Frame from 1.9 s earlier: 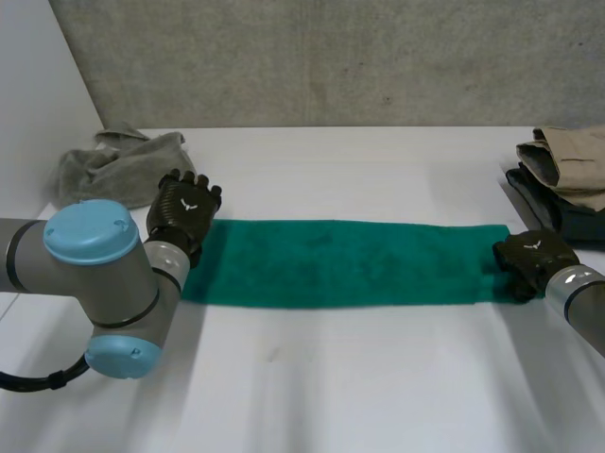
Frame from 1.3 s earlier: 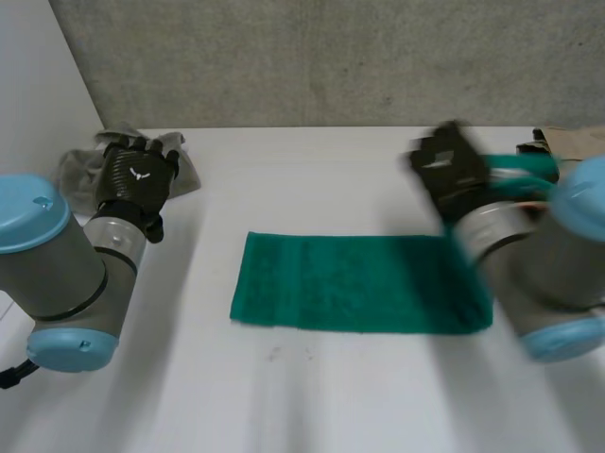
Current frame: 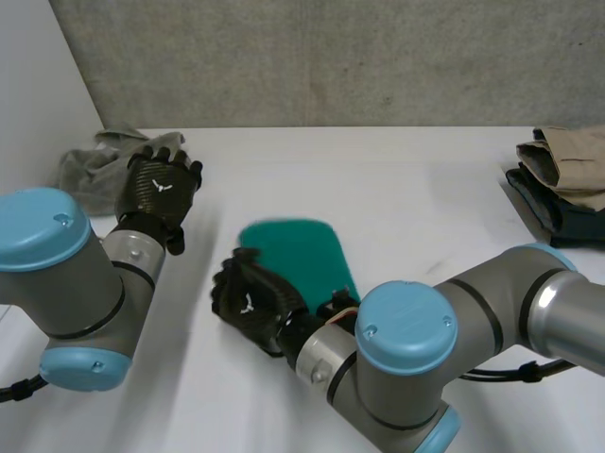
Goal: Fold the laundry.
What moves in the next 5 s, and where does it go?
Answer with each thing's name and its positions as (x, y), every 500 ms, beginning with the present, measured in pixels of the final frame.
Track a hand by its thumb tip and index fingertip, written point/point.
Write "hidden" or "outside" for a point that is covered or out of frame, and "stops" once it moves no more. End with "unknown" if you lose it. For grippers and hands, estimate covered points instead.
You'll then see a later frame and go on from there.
green towel: (295, 276) (299, 282) (300, 283) (291, 280) (309, 262) (405, 209) (562, 136) (597, 132) (582, 117) (587, 139) (580, 144)
left robot hand: (177, 252)/(197, 164) (273, 267)/(289, 175) (251, 310)/(270, 225) (282, 270)/(337, 192) (285, 240)/(353, 159) (263, 234)/(316, 140) (264, 240)/(316, 146) (279, 250)/(334, 156) (283, 253)/(339, 158) (283, 261)/(339, 167) (262, 230)/(309, 131)
right robot hand: (248, 260)/(227, 269) (360, 280)/(334, 200) (353, 306)/(321, 232) (332, 311)/(303, 252) (343, 287)/(319, 242) (378, 247)/(360, 208) outside outside outside outside outside

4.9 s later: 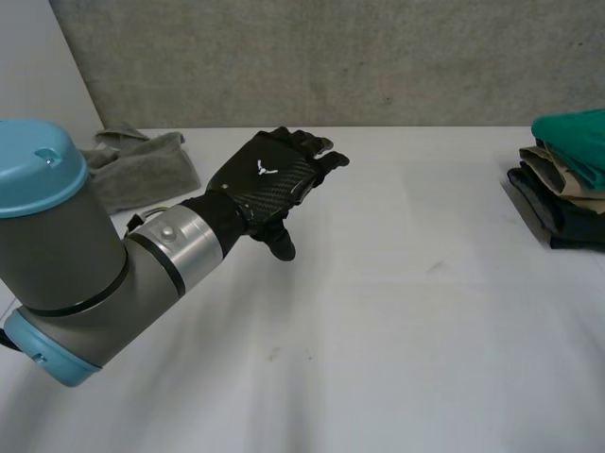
gray towel: (123, 173) (123, 173) (129, 172) (136, 171) (143, 171) (256, 279) (275, 302) (300, 302) (332, 301) (357, 301) (356, 302)
left robot hand: (289, 258)/(347, 161) (155, 120)/(160, 10) (163, 138)/(170, 45) (171, 156)/(181, 79) (180, 175)/(191, 113) (259, 227)/(287, 154) (224, 324)/(247, 247) (241, 340)/(260, 266) (275, 332)/(290, 262) (302, 326)/(312, 260) (299, 328)/(304, 266)
right robot hand: outside outside outside outside (460, 300)/(424, 220) (459, 297)/(424, 215) (378, 330)/(325, 255) (370, 320)/(322, 256) (385, 297)/(349, 245) (396, 281)/(370, 238) (394, 295)/(364, 251)

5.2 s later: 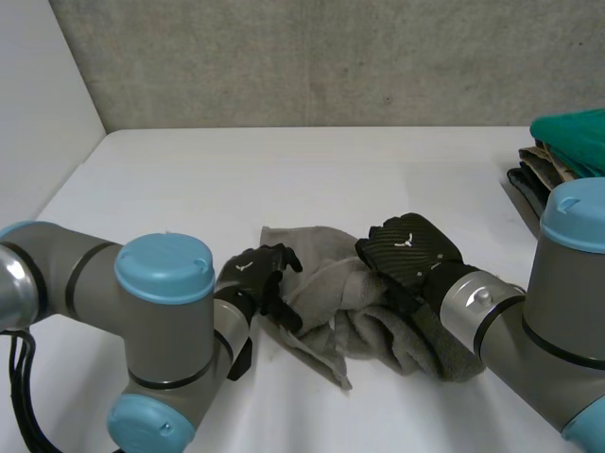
gray towel: (355, 302) (344, 294) (317, 277) (305, 252) (275, 179) (258, 205) (266, 219) (266, 215) (315, 189) (331, 168) (327, 161)
left robot hand: (298, 328)/(300, 269) (284, 266)/(286, 237) (257, 188)/(266, 162) (247, 145)/(262, 116) (212, 66)/(224, 40) (247, 156)/(267, 122) (240, 159)/(266, 112) (227, 136)/(248, 93) (174, 125)/(189, 91) (199, 99)/(211, 70) (197, 179)/(210, 151)
right robot hand: (392, 302)/(362, 257) (404, 279)/(371, 219) (435, 243)/(395, 156) (400, 216)/(374, 160) (411, 96)/(391, 56) (382, 228)/(356, 152) (338, 265)/(321, 190) (346, 295)/(338, 224) (429, 172)/(421, 138) (443, 107)/(429, 70) (426, 180)/(413, 150)

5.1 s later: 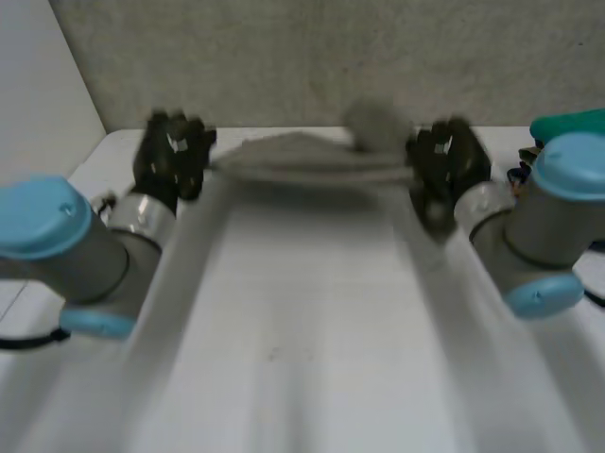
gray towel: (326, 160) (334, 200) (340, 230) (342, 227) (347, 228) (347, 231) (347, 232) (347, 232) (347, 232) (348, 233) (349, 227)
left robot hand: (197, 191)/(210, 162) (204, 225)/(216, 197) (209, 253)/(221, 225) (210, 256)/(221, 221) (216, 276)/(228, 213) (206, 302)/(220, 254) (220, 289)/(234, 252) (221, 282)/(232, 253) (219, 280)/(230, 252) (218, 268)/(229, 243) (199, 244)/(206, 225)
right robot hand: (423, 192)/(410, 162) (443, 261)/(430, 219) (461, 313)/(448, 265) (475, 292)/(467, 261) (520, 262)/(504, 234) (540, 264)/(523, 235) (538, 271)/(521, 241) (538, 272)/(521, 243) (537, 274)/(520, 245) (536, 276)/(519, 247) (540, 271)/(522, 240)

